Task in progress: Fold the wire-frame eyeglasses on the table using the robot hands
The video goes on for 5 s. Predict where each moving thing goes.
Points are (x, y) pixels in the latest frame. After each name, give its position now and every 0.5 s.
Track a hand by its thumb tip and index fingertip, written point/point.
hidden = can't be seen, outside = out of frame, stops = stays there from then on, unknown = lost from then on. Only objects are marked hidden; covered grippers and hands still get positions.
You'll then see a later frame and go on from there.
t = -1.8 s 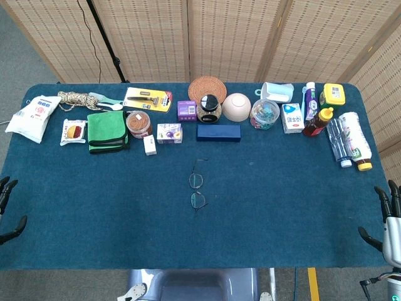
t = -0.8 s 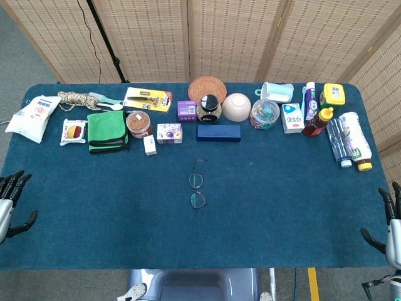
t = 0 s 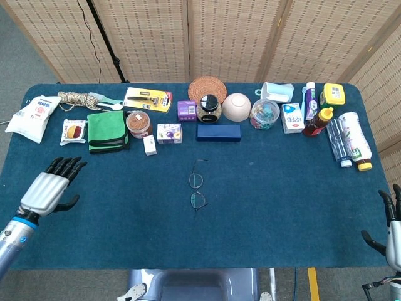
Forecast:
wire-frame eyeglasses: (198, 187) (198, 187) (198, 187) (198, 187) (199, 187) (204, 188) (209, 193) (213, 196) stops
left robot hand: (78, 196)/(86, 163) (103, 187)/(115, 157) (131, 183)/(147, 156) (157, 180)/(175, 157) (177, 180)/(197, 156) (197, 181)/(216, 158) (209, 185)/(229, 164) (217, 186)/(238, 163) (188, 177)/(205, 151) (160, 186)/(176, 161) (170, 198)/(187, 175)
right robot hand: (362, 231)/(379, 191) (362, 231)/(379, 191) (364, 232)/(382, 192) (366, 233)/(385, 193) (369, 234)/(390, 194) (373, 235)/(395, 196) (374, 236)/(398, 196) (376, 236)/(400, 197) (364, 228)/(383, 187) (356, 227)/(372, 186) (359, 231)/(376, 189)

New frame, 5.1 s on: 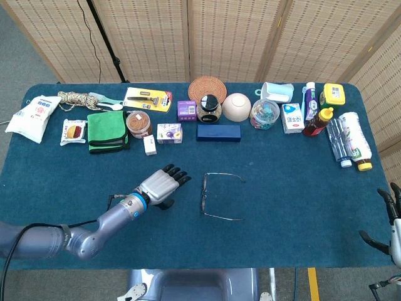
wire-frame eyeglasses: (214, 196) (219, 201) (223, 205) (226, 208) stops
left robot hand: (174, 201)/(190, 178) (194, 201)/(211, 179) (199, 200)/(216, 177) (187, 195)/(203, 170) (136, 190)/(146, 159) (85, 197)/(88, 163) (58, 200)/(56, 164) (50, 195)/(46, 159) (44, 193)/(40, 157) (39, 192)/(33, 156) (32, 193)/(26, 157)
right robot hand: (360, 231)/(378, 189) (364, 233)/(383, 192) (363, 232)/(383, 191) (357, 230)/(373, 188) (339, 227)/(349, 182) (316, 224)/(318, 180) (285, 224)/(279, 181) (255, 225)/(240, 183) (232, 227)/(212, 187) (219, 229)/(198, 192) (212, 231)/(191, 194)

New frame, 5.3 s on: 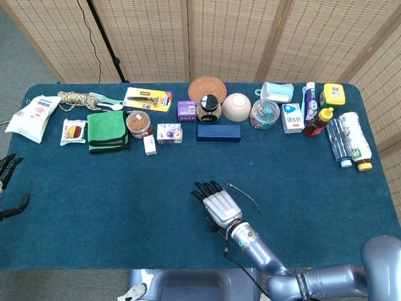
wire-frame eyeglasses: (226, 208) (227, 203) (227, 201) (227, 202) (229, 204) (230, 202) (231, 201) (231, 201) (231, 201) (231, 201) (228, 197)
left robot hand: (29, 194)/(23, 158) (29, 195)/(24, 159) (32, 195)/(27, 160) (29, 195)/(24, 159) (25, 195)/(20, 159) (25, 195)/(19, 159) (26, 195)/(21, 159) (26, 196)/(21, 160) (24, 198)/(19, 162) (20, 199)/(14, 163) (18, 199)/(12, 163)
right robot hand: (211, 230)/(192, 193) (222, 223)/(200, 188) (231, 219)/(211, 190) (232, 217)/(214, 192) (231, 213)/(215, 190) (234, 210)/(219, 187) (240, 210)/(225, 186) (239, 213)/(224, 189) (236, 217)/(216, 186) (232, 217)/(209, 180) (234, 206)/(213, 168)

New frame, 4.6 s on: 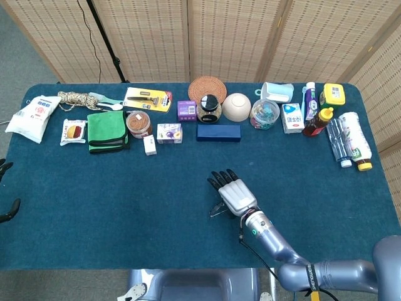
wire-frame eyeglasses: (231, 201) (227, 196) (226, 193) (230, 194) (239, 195) (245, 194) (243, 193) stops
left robot hand: (19, 199)/(13, 163) (17, 199)/(11, 163) (19, 199)/(13, 163) (24, 200)/(18, 163) (27, 201)/(22, 164) (30, 201)/(26, 164) (33, 202)/(30, 165) (33, 203)/(30, 166) (29, 204)/(26, 167) stops
right robot hand: (231, 216)/(208, 179) (234, 203)/(215, 166) (242, 196)/(225, 157) (254, 200)/(240, 162) (268, 206)/(257, 172) (280, 209)/(274, 179) (282, 205)/(278, 171) (271, 194)/(270, 158) (253, 183)/(253, 152) (242, 179)/(240, 155) (246, 185)/(244, 163)

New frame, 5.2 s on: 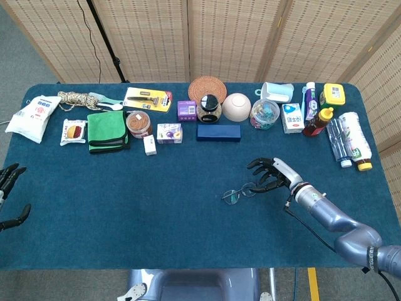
wire-frame eyeglasses: (240, 193) (247, 185) (253, 187) (253, 187) (253, 187) (253, 187) (251, 192) (250, 195) stops
left robot hand: (29, 204)/(26, 168) (35, 204)/(32, 168) (36, 205)/(33, 168) (34, 206)/(31, 169) (33, 208)/(31, 171) (29, 210)/(26, 173) (27, 212)/(23, 175) (24, 214)/(20, 176) (19, 216)/(16, 178) (16, 217)/(12, 179) (22, 215)/(18, 177)
right robot hand: (250, 189)/(247, 167) (261, 196)/(259, 174) (265, 198)/(261, 171) (269, 195)/(268, 161) (269, 195)/(267, 162) (258, 201)/(252, 170) (244, 215)/(236, 183) (236, 226)/(227, 191) (236, 232)/(228, 198) (241, 232)/(234, 187) (255, 221)/(250, 178)

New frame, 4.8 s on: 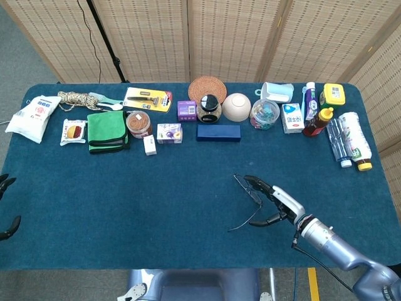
wire-frame eyeglasses: (249, 197) (249, 197) (249, 197) (249, 197) (249, 197) (248, 197) (247, 197) (241, 195) stops
left robot hand: (20, 216)/(16, 178) (24, 213)/(21, 174) (22, 211)/(18, 173) (18, 211)/(15, 173) (13, 212)/(8, 175) (9, 213)/(3, 175) (7, 213)/(1, 176) (7, 213)/(0, 176) (7, 213)/(1, 176) (7, 215)/(0, 177) (4, 216)/(0, 179)
right robot hand: (249, 223)/(244, 178) (264, 219)/(258, 177) (283, 217)/(272, 181) (280, 219)/(267, 185) (272, 219)/(259, 185) (265, 217)/(255, 187) (258, 214)/(252, 190) (254, 210)/(248, 189) (255, 203)/(251, 185) (265, 201)/(260, 173) (291, 196)/(290, 157)

